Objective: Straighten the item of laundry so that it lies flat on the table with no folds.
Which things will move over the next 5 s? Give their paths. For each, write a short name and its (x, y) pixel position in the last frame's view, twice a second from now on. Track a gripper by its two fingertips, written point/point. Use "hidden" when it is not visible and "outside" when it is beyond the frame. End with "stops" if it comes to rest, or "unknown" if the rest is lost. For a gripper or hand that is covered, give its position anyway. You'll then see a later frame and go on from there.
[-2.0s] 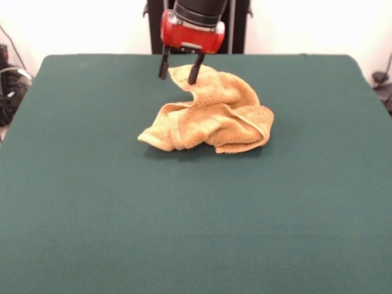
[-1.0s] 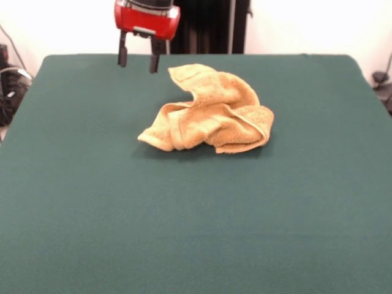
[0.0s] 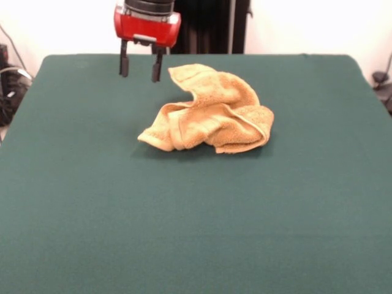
gripper: (154, 81)/(131, 77) (164, 87)/(142, 84) (170, 88)/(147, 86) (176, 86)/(153, 84) (209, 86)/(186, 84) (222, 86)/(199, 85) (214, 86)/(191, 85) (214, 87)/(191, 86) (215, 91)/(193, 91) (211, 94)/(190, 94) (206, 96)/(185, 95)

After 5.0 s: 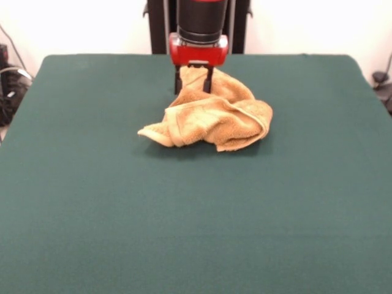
gripper: (206, 96)/(185, 95) (205, 97)/(184, 96) (200, 94)/(180, 93) (195, 93)/(175, 91) (197, 93)/(177, 91) (199, 92)/(179, 91) (199, 92)/(179, 91) (194, 86)/(172, 84) (187, 71)/(164, 67) (185, 66)/(162, 62) (192, 67)/(169, 64)

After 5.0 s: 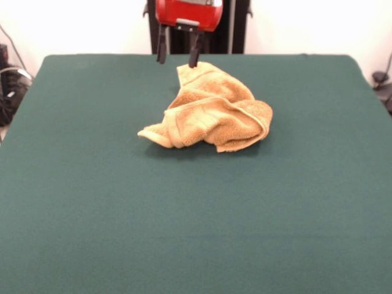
gripper: (192, 67)/(169, 64) (205, 68)/(182, 65) (224, 67)/(202, 64) (222, 69)/(200, 66) (223, 70)/(201, 66) (225, 68)/(203, 65) (223, 66)/(200, 62) (237, 64)/(215, 60) (244, 62)/(222, 58) (241, 65)/(219, 60) (238, 72)/(217, 68)

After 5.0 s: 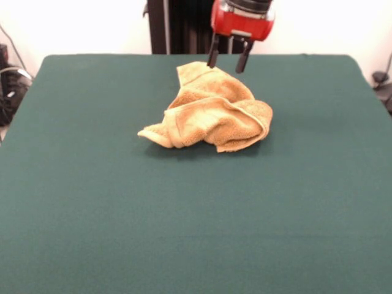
gripper: (238, 72)/(217, 68) (235, 79)/(215, 75) (234, 80)/(214, 77) (233, 80)/(214, 76) (232, 80)/(212, 76) (229, 79)/(210, 75) (228, 79)/(208, 75) (226, 78)/(206, 74) (226, 78)/(206, 74) (225, 82)/(206, 78) (220, 90)/(202, 86)

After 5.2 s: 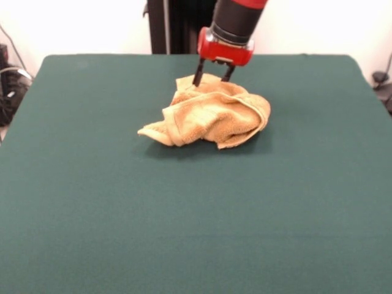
gripper: (220, 91)/(201, 87) (211, 89)/(208, 89) (210, 89)/(210, 89) (210, 89)/(210, 89) (210, 88)/(210, 88) (209, 84)/(209, 84) (205, 79)/(205, 79) (204, 77)/(204, 77) (204, 78)/(204, 78) (204, 78)/(204, 78) (214, 80)/(194, 75)

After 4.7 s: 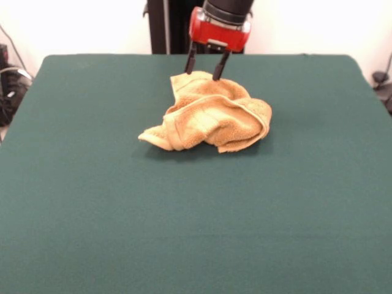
gripper: (211, 80)/(197, 76) (214, 80)/(194, 75) (213, 80)/(193, 75) (210, 86)/(189, 81) (216, 89)/(195, 85) (228, 87)/(207, 84) (232, 86)/(210, 84) (235, 87)/(213, 84) (236, 86)/(214, 84) (247, 82)/(225, 80) (258, 81)/(236, 79)

